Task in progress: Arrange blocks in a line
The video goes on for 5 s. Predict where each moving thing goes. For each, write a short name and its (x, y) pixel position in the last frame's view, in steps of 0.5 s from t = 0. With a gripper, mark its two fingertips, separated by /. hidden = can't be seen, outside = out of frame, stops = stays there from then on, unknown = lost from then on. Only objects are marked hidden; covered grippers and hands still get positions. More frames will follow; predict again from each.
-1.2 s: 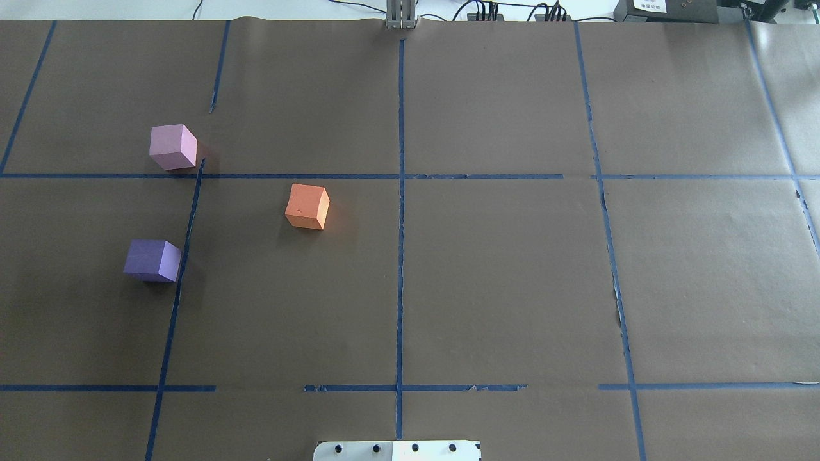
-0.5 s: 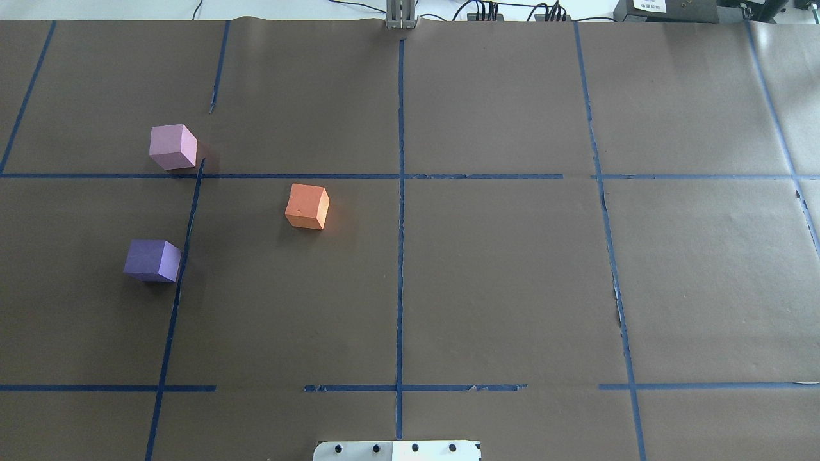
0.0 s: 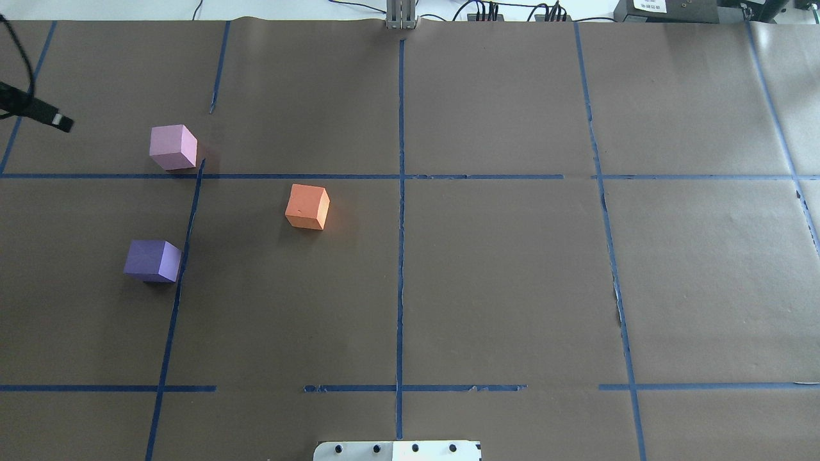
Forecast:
orange block: (307, 206) (307, 206) (307, 206) (307, 206) (295, 196) (258, 178) (177, 184) (169, 192) stops
robot's left gripper: (73, 115)/(113, 126) (240, 163)/(286, 164) (277, 190)/(322, 190) (288, 212)/(332, 211) (295, 214)/(322, 214) (223, 185)/(250, 187) (163, 195)/(190, 199) (157, 204)/(184, 208) (134, 194)/(179, 198) (38, 140)/(86, 151) outside

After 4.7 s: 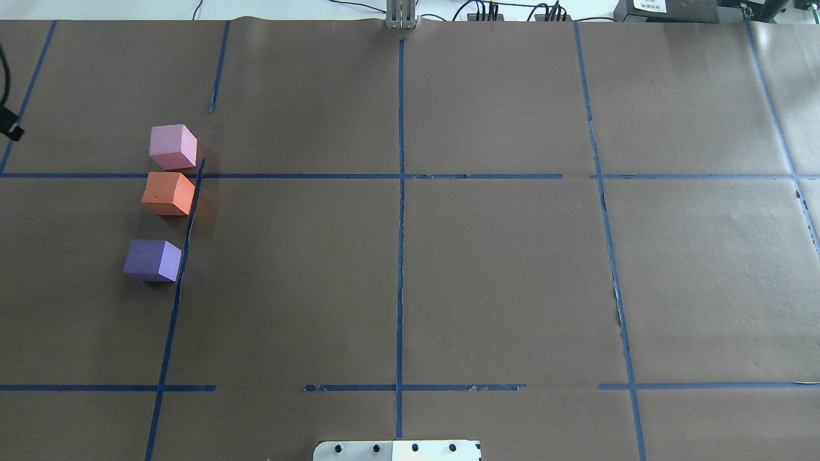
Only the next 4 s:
robot's left gripper: outside/(18, 137) outside outside outside outside stops

